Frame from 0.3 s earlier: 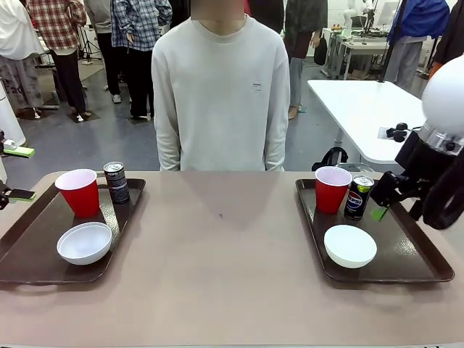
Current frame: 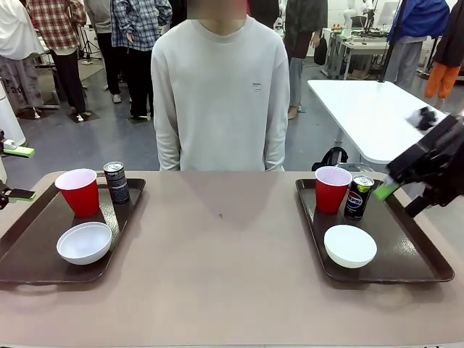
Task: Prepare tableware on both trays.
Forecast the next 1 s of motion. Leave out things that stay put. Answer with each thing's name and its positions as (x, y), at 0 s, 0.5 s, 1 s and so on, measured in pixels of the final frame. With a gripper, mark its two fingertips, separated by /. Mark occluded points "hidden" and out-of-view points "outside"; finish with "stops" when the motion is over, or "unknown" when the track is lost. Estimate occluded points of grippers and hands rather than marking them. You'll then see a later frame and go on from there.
robot's right gripper: (409, 213)/(381, 194) (431, 174)/(433, 126) (426, 174)/(426, 126)

